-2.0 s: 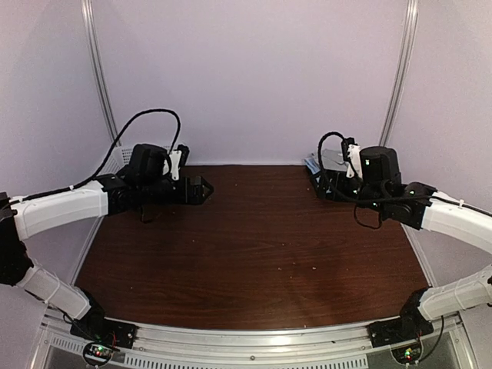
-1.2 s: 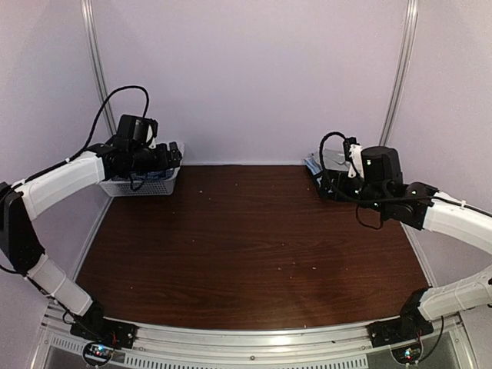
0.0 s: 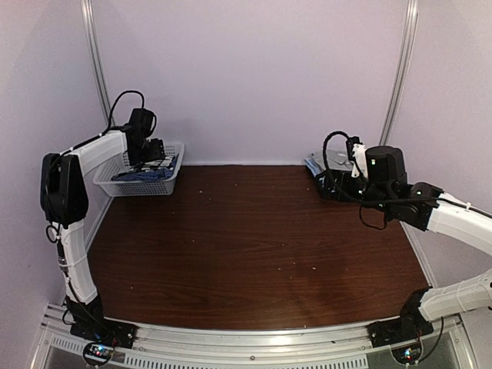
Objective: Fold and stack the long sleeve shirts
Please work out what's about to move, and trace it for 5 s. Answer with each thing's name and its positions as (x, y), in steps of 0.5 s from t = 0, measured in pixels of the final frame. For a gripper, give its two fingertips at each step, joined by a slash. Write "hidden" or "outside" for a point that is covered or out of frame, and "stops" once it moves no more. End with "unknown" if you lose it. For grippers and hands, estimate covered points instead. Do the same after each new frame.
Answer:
black and white checked shirt: (148, 165) (148, 165) (148, 165) (147, 163) (142, 150) (143, 139) (178, 135) (257, 182) (253, 238) stops
left gripper: (164, 155)/(156, 155) (157, 161)/(146, 161) (154, 167)/(144, 167) (153, 166)/(147, 166) (149, 134)/(146, 134) (151, 115)/(149, 115) (187, 104)/(185, 104) (260, 138)/(258, 136) (243, 183)/(239, 177) (237, 212)/(239, 203) (240, 279)/(247, 270)
right gripper: (315, 181)/(319, 178) (314, 183)/(318, 180) (313, 184)/(317, 180) (312, 184)/(316, 181) (310, 185)/(313, 182) (308, 186)/(311, 183) (309, 182)/(312, 178) (327, 173)/(328, 167) (315, 194)/(316, 188) (298, 252)/(295, 243) (286, 269)/(283, 262)

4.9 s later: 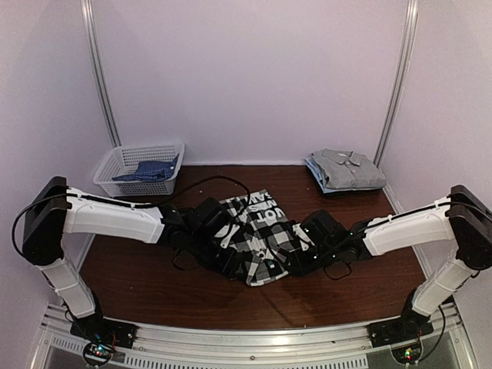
black and white checked shirt: (253, 238) (252, 236) (253, 229) (254, 220) (254, 218) (258, 219) (245, 213) (243, 210) (243, 210) (243, 210) (247, 232)
left gripper: (240, 279)/(248, 270) (239, 277)/(246, 269) (239, 271)/(245, 262) (239, 261)/(245, 252) (247, 257)/(252, 249) (264, 241)/(264, 238) (191, 194)/(190, 192) (168, 169)/(166, 167) (168, 166)/(166, 165) (169, 165)/(167, 164) (157, 174)/(156, 173)
right gripper: (288, 272)/(284, 264) (276, 245)/(274, 242) (266, 209)/(266, 207) (259, 166)/(259, 164) (255, 151)/(256, 149) (260, 149)/(261, 146) (257, 151)/(257, 144) (267, 181)/(266, 173) (282, 217)/(278, 209) (279, 229)/(276, 222) (291, 251)/(288, 248)

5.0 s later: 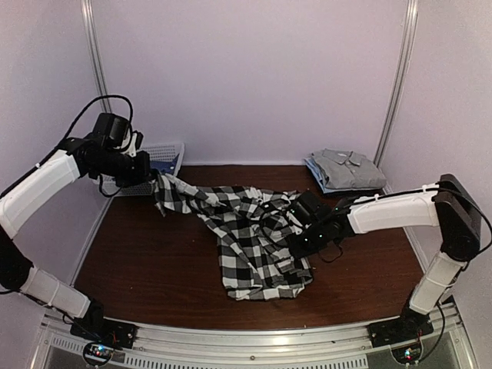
black and white checked shirt: (248, 234) (245, 234) (243, 234) (239, 227) (236, 209) (241, 215) (244, 222) (244, 223) (244, 223) (244, 223) (250, 231)
left gripper: (156, 175)/(155, 174) (147, 170)/(146, 168) (138, 164)/(137, 163) (129, 157)/(127, 155) (127, 153)/(126, 151) (154, 199)/(154, 194) (182, 250)/(183, 242) (203, 286)/(208, 275) (214, 288)/(217, 278) (211, 285)/(212, 282) (194, 293)/(195, 290)
right gripper: (292, 254)/(290, 251) (310, 226)/(309, 223) (328, 198)/(328, 196) (358, 161)/(358, 159) (388, 129)/(388, 126) (340, 186)/(339, 180) (289, 249)/(286, 239) (267, 278)/(262, 268) (267, 281)/(263, 271) (273, 278)/(271, 275) (308, 282)/(306, 279)

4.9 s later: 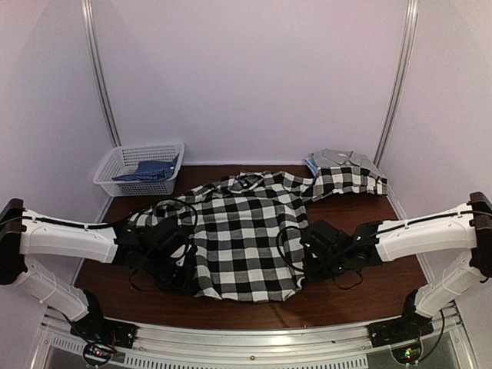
black and white checked shirt: (250, 229) (255, 249) (255, 255) (255, 255) (255, 255) (255, 255) (251, 245) (251, 250) (257, 255) stops
left gripper: (196, 291)/(197, 288) (181, 311)/(183, 308) (178, 291)/(185, 282) (203, 239)/(209, 231) (225, 222)/(231, 216) (244, 211)/(247, 208) (235, 190)/(237, 188) (224, 163)/(225, 159) (219, 184)/(220, 179) (190, 226)/(196, 220) (185, 242)/(192, 234)
right gripper: (305, 280)/(304, 277) (331, 303)/(329, 300) (325, 282)/(321, 272) (294, 225)/(291, 216) (261, 206)/(258, 199) (272, 226)/(269, 222) (283, 240)/(281, 237) (289, 257)/(287, 253) (307, 270)/(305, 266) (287, 230)/(283, 222) (272, 215)/(268, 208)

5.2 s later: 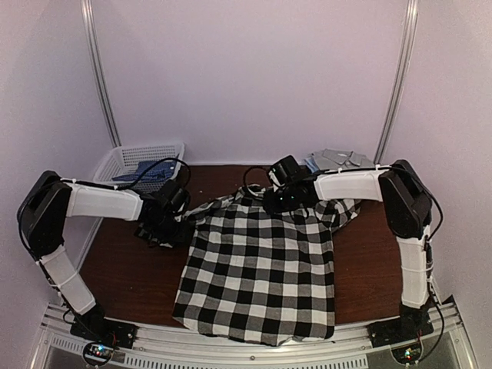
left gripper: (185, 245)/(192, 238) (179, 223)/(182, 221) (174, 215)/(176, 213) (169, 207)/(171, 205) (168, 205)/(171, 203) (168, 205)/(172, 202) (183, 188)/(187, 182) (210, 213)/(214, 209) (206, 229)/(210, 226) (199, 230)/(202, 228) (200, 223)/(205, 219)
right gripper: (267, 212)/(264, 205) (265, 205)/(263, 202) (265, 204)/(263, 201) (265, 203)/(262, 199) (262, 197)/(260, 193) (260, 184)/(259, 181) (260, 173)/(259, 166) (267, 190)/(265, 185) (264, 195)/(263, 191) (262, 195)/(260, 192) (300, 184)/(300, 180)

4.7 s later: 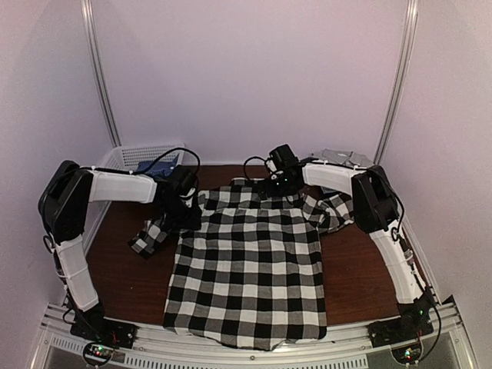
left gripper: (196, 229)/(199, 227) (204, 217)/(211, 211) (210, 212)/(216, 206) (210, 212)/(216, 206) (210, 212)/(216, 206) (214, 208)/(220, 202) (218, 204)/(223, 197) (225, 207)/(228, 200) (238, 229)/(240, 223) (248, 244)/(250, 238) (249, 242)/(251, 236)
right gripper: (261, 196)/(259, 193) (338, 173)/(340, 168) (370, 194)/(365, 185) (376, 196)/(372, 190) (372, 194)/(370, 191) (348, 192)/(347, 189) (323, 190)/(323, 187) (301, 195)/(301, 191) (288, 215)/(287, 212) (278, 232)/(276, 228) (271, 237)/(269, 232)

